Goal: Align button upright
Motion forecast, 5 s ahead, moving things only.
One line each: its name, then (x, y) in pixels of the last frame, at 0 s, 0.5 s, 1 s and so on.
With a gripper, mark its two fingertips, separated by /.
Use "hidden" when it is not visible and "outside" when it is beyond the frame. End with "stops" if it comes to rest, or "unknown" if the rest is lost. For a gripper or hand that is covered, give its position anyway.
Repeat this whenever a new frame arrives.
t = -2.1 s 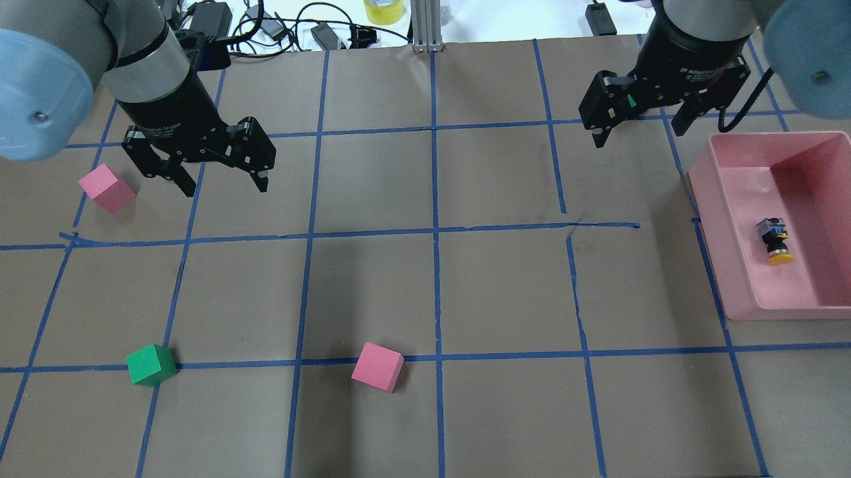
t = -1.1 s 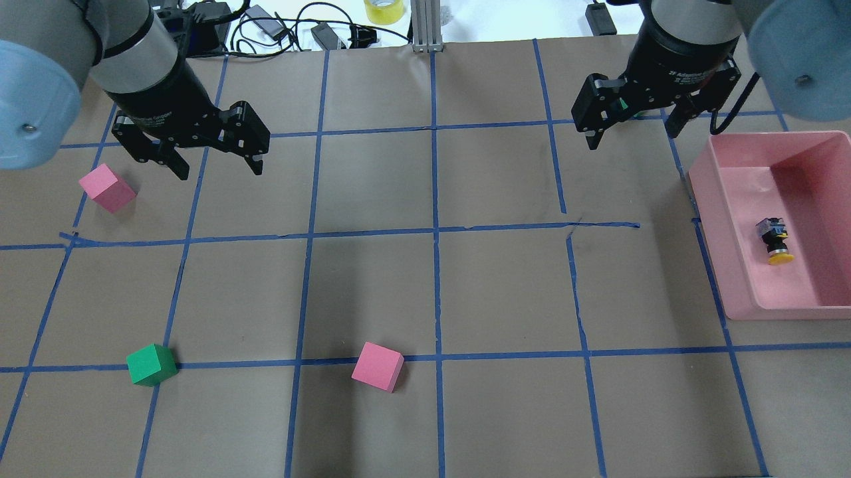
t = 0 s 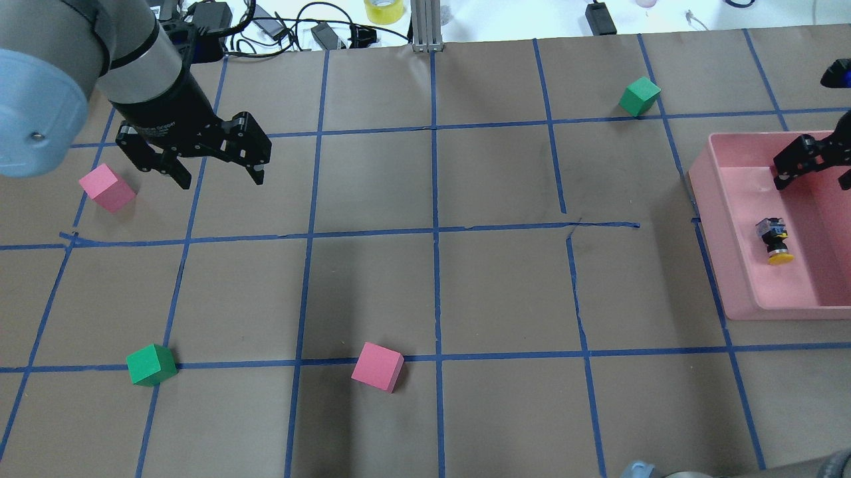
black push button with yellow cap: (775, 240) (775, 240) (775, 240) (775, 240) (775, 240) (775, 240) (775, 240) (780, 239) (793, 228) (768, 185) (672, 162)
robot's left gripper: (191, 183)/(258, 179) (190, 187)/(257, 183) (193, 189)/(259, 184) (195, 187)/(261, 183) (194, 185)/(259, 182) (192, 183)/(258, 182) (192, 181)/(258, 180) (192, 180)/(258, 179) (186, 175)/(252, 174) (176, 177)/(244, 175) (166, 180)/(235, 179)
robot's right gripper: (779, 184)/(839, 185) (763, 205)/(816, 205) (755, 212)/(806, 211) (750, 217)/(799, 216) (743, 223)/(792, 222) (743, 225)/(790, 224) (749, 225)/(782, 224) (756, 225)/(774, 225) (770, 213)/(789, 212) (768, 157)/(789, 155) (633, 141)/(652, 140)

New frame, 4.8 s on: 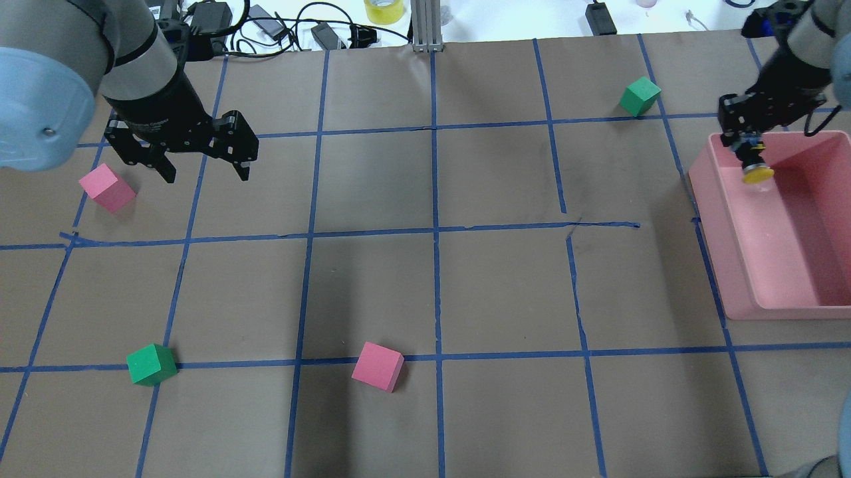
black push button with yellow cap: (751, 158) (551, 174) (447, 210) (425, 232) (423, 241) (427, 247) stops
robot's left gripper: (174, 178)/(242, 176) (147, 183)/(218, 185) (140, 181)/(213, 184) (138, 177)/(211, 181) (145, 173)/(215, 176) (153, 178)/(222, 180) (176, 183)/(242, 181) (214, 188)/(278, 178) (284, 195)/(342, 182) (341, 211)/(392, 195) (380, 224)/(426, 207)
robot's right gripper: (695, 140)/(715, 139) (526, 156)/(544, 156) (437, 192)/(454, 192) (416, 214)/(432, 213) (413, 223)/(430, 222) (416, 230)/(433, 229) (407, 226)/(440, 223) (444, 196)/(494, 190) (545, 167)/(604, 161) (593, 126)/(666, 116) (557, 127)/(628, 113)

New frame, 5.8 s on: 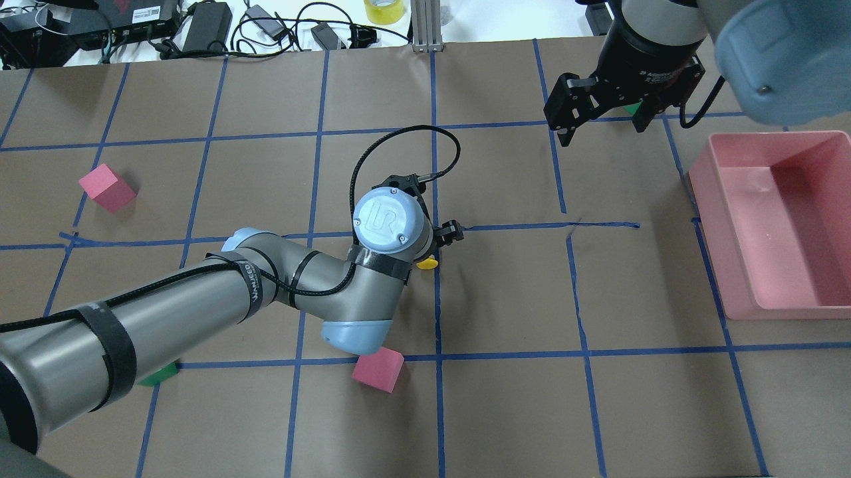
black push button with yellow cap: (427, 247) (428, 247) (429, 247) (434, 243) (448, 229) (441, 228) (430, 224) (430, 235) (431, 247) (428, 251) (425, 253)
robot's left gripper: (401, 255)/(444, 241) (407, 259)/(442, 248) (418, 254)/(434, 249) (432, 251)/(446, 240) (449, 240)/(456, 224) (446, 242)/(450, 225) (430, 235)/(433, 217) (430, 250)/(433, 234) (433, 258)/(436, 242) (431, 263)/(436, 242) (407, 272)/(421, 228)

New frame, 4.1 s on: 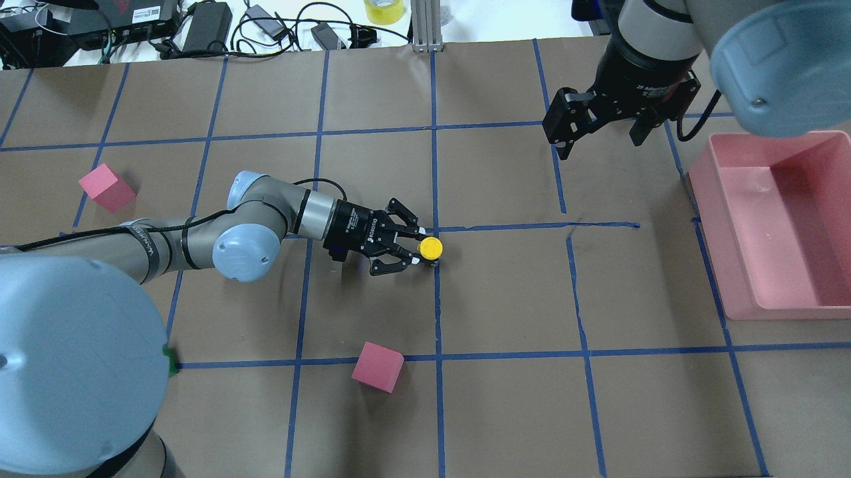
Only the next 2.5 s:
robot's left gripper: (433, 260)/(436, 244) (427, 267)/(434, 238) (395, 268)/(411, 225) (329, 218)/(356, 178) (256, 161)/(305, 139) (229, 143)/(284, 141)

